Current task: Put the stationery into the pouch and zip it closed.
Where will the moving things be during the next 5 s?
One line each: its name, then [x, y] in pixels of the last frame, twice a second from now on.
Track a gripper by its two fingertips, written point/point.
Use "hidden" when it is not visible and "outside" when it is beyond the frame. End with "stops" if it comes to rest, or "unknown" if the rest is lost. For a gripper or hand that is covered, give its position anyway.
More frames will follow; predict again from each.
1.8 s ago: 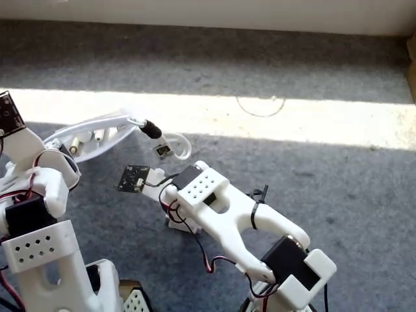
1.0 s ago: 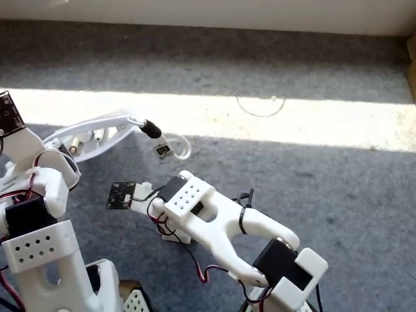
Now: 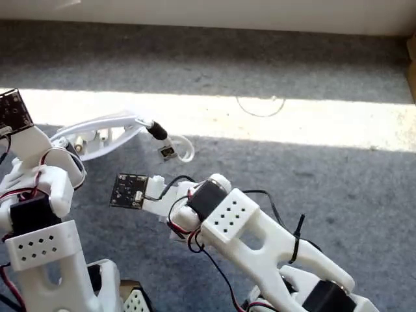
translucent mesh zipper pouch: [98, 134] [117, 134] [123, 134] [125, 135] [125, 135] [125, 135] [125, 135] [125, 135] [125, 135] [124, 135] [121, 135]
purple highlighter: hidden hidden [151, 190] [138, 168] [129, 152] [125, 147] [122, 145] [120, 145] [118, 144] [116, 144] [112, 143]
left gripper: [56, 143]/[61, 144] [75, 140]/[81, 141] [82, 139]/[87, 141] [83, 139]/[88, 140] [83, 139]/[88, 140] [83, 139]/[88, 140] [83, 139]/[89, 140] [84, 139]/[89, 140] [84, 139]/[89, 140] [82, 139]/[87, 141] [79, 140]/[84, 141]
right gripper: [182, 233]/[189, 220] [176, 220]/[183, 206] [154, 203]/[164, 188] [137, 178]/[147, 162] [127, 162]/[139, 146] [122, 156]/[134, 139] [121, 151]/[134, 134] [124, 146]/[136, 129] [127, 142]/[139, 124] [134, 143]/[145, 126] [142, 149]/[153, 132]

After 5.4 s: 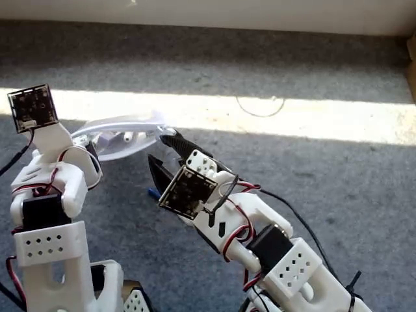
translucent mesh zipper pouch: [118, 135] [111, 135] [104, 135] [96, 135] stops
purple highlighter: [109, 142] [102, 142] [94, 142] [86, 142] stops
blue pen: [186, 213] [186, 213] [186, 213] [186, 213] hidden hidden hidden hidden [186, 213] [186, 213] [187, 235]
left gripper: [77, 140]/[82, 141] [69, 141]/[74, 142] [62, 142]/[67, 143] [54, 144]/[59, 144] stops
right gripper: [148, 154]/[160, 136] [148, 166]/[161, 149] [149, 179]/[162, 162] [149, 191]/[164, 175] [154, 201]/[170, 183] [159, 210]/[176, 192] [166, 218]/[182, 200] [167, 217]/[182, 199] [168, 216]/[182, 198] [169, 215]/[180, 201] [171, 235]/[179, 225]

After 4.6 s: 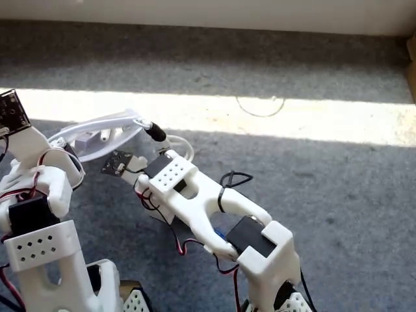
translucent mesh zipper pouch: [96, 135] [96, 135] [96, 135] [96, 135] [97, 135] [101, 135] [114, 134] [137, 146] [142, 151] stops
purple highlighter: [86, 142] [86, 142] [86, 142] [86, 142] [87, 142] [89, 142] [101, 142] [126, 150] [132, 153] stops
blue pen: [186, 213] [187, 236] [190, 237] [198, 234] hidden hidden [164, 182] [164, 172] [171, 165] [165, 161] [150, 157]
left gripper: [54, 144]/[59, 144] [54, 144]/[59, 144] [54, 144]/[59, 144] [54, 144]/[59, 144] [55, 144]/[60, 144] [59, 143]/[64, 144] [73, 141]/[78, 142] [92, 143]/[97, 147] [96, 145]/[101, 150] stops
right gripper: [169, 215]/[180, 202] [172, 236]/[180, 226] [175, 236]/[182, 226] [172, 226]/[179, 216] [170, 210]/[178, 201] [164, 203]/[173, 193] [154, 185]/[164, 175] [153, 171]/[169, 163] [160, 165]/[180, 157] [155, 162]/[175, 154] [142, 161]/[161, 151]

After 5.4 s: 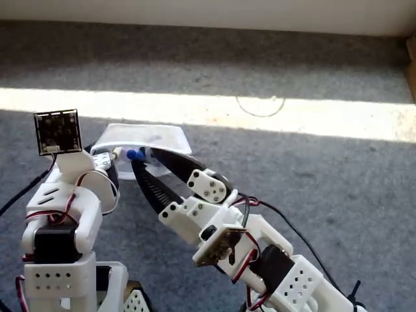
right gripper: [132, 160]/[149, 148] [136, 167]/[151, 153] [140, 174]/[152, 158] [144, 181]/[154, 162] [153, 188]/[162, 167] [168, 191]/[178, 172] [190, 178]/[203, 162] [186, 180]/[197, 164] [184, 177]/[196, 163] [182, 175]/[195, 161] [181, 174]/[194, 162]

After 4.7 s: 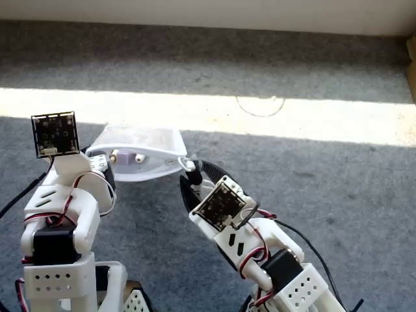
translucent mesh zipper pouch: [138, 153] [137, 153] [138, 154] [140, 155] [150, 152] [162, 148] [180, 148] [194, 151] [197, 152] [196, 150] [202, 153]
left gripper: [92, 148]/[97, 153] [92, 148]/[97, 153] [92, 148]/[97, 154] [93, 148]/[99, 154] [108, 149]/[126, 161] [126, 150]/[160, 170] [151, 154]/[187, 180] [164, 157]/[197, 186] [160, 156]/[194, 186] [147, 156]/[186, 184] [130, 161]/[177, 182]
right gripper: [181, 174]/[194, 161] [181, 175]/[193, 162] [183, 176]/[193, 165] [189, 183]/[197, 173] [186, 198]/[192, 190] [180, 216]/[185, 209] [178, 223]/[182, 217] [178, 224]/[183, 217] [178, 224]/[183, 217] [179, 221]/[184, 215] [182, 214]/[187, 208]

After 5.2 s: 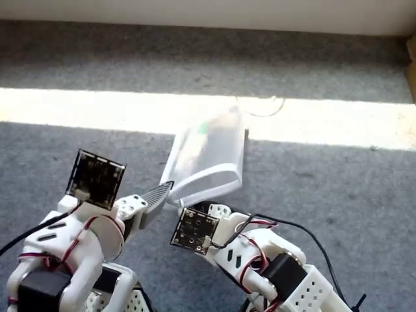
translucent mesh zipper pouch: [206, 155] [214, 150] [222, 151] [228, 155] [234, 166] [235, 171] [237, 174] [237, 174] [237, 174] [237, 173] [237, 170]
left gripper: [124, 164]/[174, 181] [118, 166]/[167, 183] [127, 171]/[173, 192] [143, 176]/[188, 206] [164, 179]/[204, 214] [179, 182]/[217, 221] [193, 184]/[226, 225] [198, 183]/[224, 219] [202, 183]/[222, 214] [207, 184]/[220, 209] [213, 190]/[218, 205]
right gripper: [183, 211]/[188, 205] [191, 196]/[197, 189] [199, 192]/[205, 185] [208, 196]/[214, 188] [219, 209]/[226, 200] [224, 217]/[230, 208] [227, 220]/[233, 211] stops

